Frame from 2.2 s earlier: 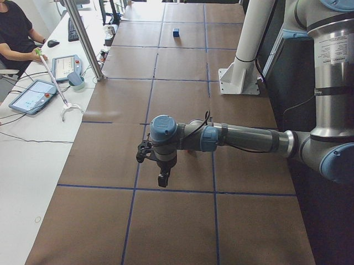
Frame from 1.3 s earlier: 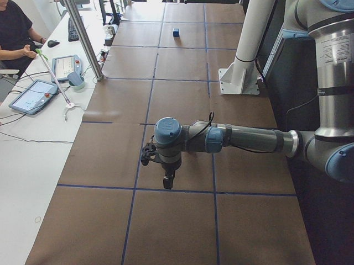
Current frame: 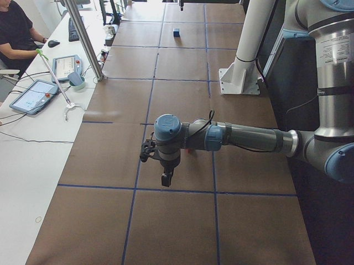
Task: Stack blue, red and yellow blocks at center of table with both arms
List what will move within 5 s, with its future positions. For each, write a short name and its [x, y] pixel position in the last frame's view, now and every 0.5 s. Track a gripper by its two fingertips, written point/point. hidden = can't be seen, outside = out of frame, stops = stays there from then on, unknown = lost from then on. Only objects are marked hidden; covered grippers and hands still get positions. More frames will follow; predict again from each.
blue block: [176, 33] [176, 33] [176, 33] [176, 33] [175, 35] [173, 46] [173, 65] [174, 72] [175, 75] [177, 78] [177, 78]
robot's left gripper: [169, 184]/[174, 165] [168, 183]/[173, 164] [167, 182]/[173, 164] [166, 182]/[172, 163] [166, 182]/[172, 163] [165, 182]/[171, 163] [165, 182]/[172, 164] [164, 181]/[171, 162] [163, 180]/[171, 162] [165, 170]/[173, 152] [166, 152]/[174, 137]
robot's right gripper: [182, 11]/[180, 7] [176, 21]/[175, 16] [175, 31]/[175, 27] [177, 35]/[177, 30] [176, 36]/[176, 33] [173, 49]/[174, 46] [174, 70]/[175, 67] [176, 78]/[177, 74] [178, 80]/[179, 76] [177, 79]/[178, 73] [175, 61]/[176, 55]

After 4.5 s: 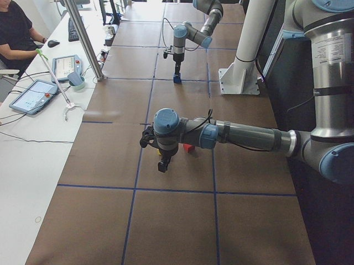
red block: [189, 145] [189, 145] [189, 145] [189, 145] [189, 145] [189, 145] [188, 129] [185, 106] [183, 82] [181, 77] [178, 72]
robot's left gripper: [165, 170]/[173, 152] [166, 152]/[174, 137] [174, 144]/[184, 133] [182, 145]/[193, 136] [182, 145]/[195, 138] [184, 147]/[196, 140] [186, 147]/[194, 142] [180, 124]/[187, 119] [181, 85]/[185, 80] [177, 73]/[179, 68] [178, 73]/[179, 68]
robot's right gripper: [177, 79]/[178, 73] [175, 61]/[176, 55] [175, 49]/[175, 45] [174, 50]/[175, 45] [175, 49]/[175, 45] [175, 49]/[175, 45] [175, 49]/[175, 44] [174, 42]/[176, 38] [173, 36]/[175, 32] stops

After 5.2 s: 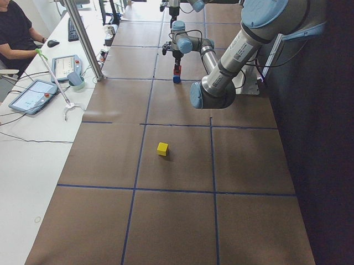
robot's left gripper: [178, 73]/[179, 68] [175, 75]/[176, 70] [175, 74]/[176, 70] [176, 74]/[177, 70] [177, 74]/[178, 69] [177, 74]/[178, 69] [176, 73]/[178, 65] [173, 72]/[175, 62] [165, 99]/[171, 90] [161, 141]/[169, 129] [162, 154]/[168, 141]

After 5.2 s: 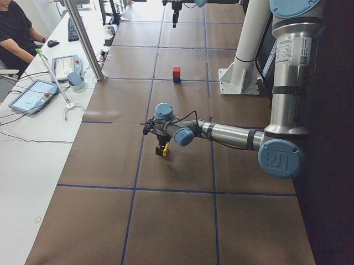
yellow block: [163, 149] [163, 149] [163, 140] [165, 111] [167, 83] [172, 70] [175, 65] stops
robot's left gripper: [162, 154]/[168, 142] [159, 154]/[165, 142] [160, 154]/[164, 145] [158, 133]/[161, 126] [164, 87]/[166, 81] [173, 69]/[173, 64] [172, 66]/[172, 61] [173, 68]/[173, 63] stops

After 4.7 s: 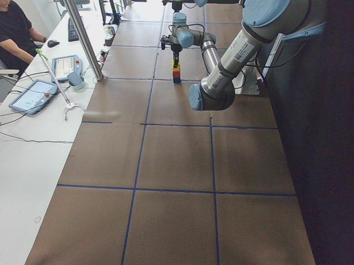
robot's left gripper: [175, 68]/[175, 63] [175, 68]/[175, 63] [176, 68]/[175, 62] [176, 68]/[175, 61] [177, 66]/[177, 56] [176, 72]/[177, 61] [163, 105]/[170, 93] [164, 150]/[170, 133] [169, 181]/[174, 161] [171, 190]/[174, 169] [170, 191]/[173, 170]
robot's right gripper: [175, 29]/[176, 24] [175, 29]/[176, 25] [174, 29]/[176, 25] [174, 29]/[176, 25] [174, 29]/[176, 24] [170, 20]/[172, 16] [170, 6]/[170, 1] [176, 1]/outside outside outside [183, 0]/outside

